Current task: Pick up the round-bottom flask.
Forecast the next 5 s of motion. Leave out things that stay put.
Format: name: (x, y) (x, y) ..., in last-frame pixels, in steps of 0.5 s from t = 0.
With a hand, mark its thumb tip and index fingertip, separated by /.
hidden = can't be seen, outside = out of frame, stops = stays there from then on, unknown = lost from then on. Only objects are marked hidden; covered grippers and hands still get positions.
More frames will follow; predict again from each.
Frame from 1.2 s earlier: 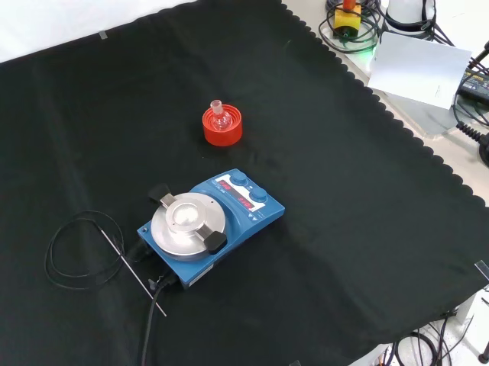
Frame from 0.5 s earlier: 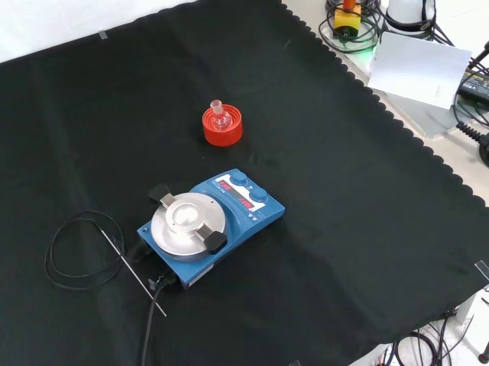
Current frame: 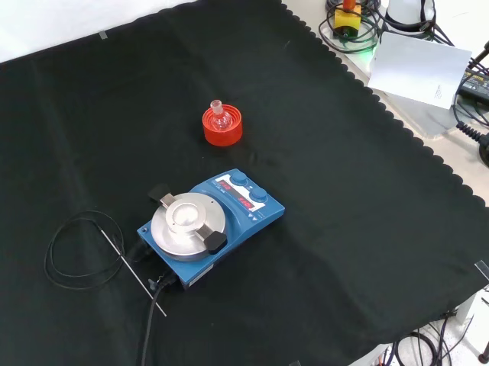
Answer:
white and black five-fingered robot hand: outside outside (213, 53)/(170, 43) (216, 63)/(176, 55) (220, 79)/(185, 75) (228, 97)/(196, 95) (230, 101)/(199, 98) (229, 104)/(199, 101) (227, 107)/(199, 105) (226, 110)/(199, 108) (226, 111)/(201, 109)

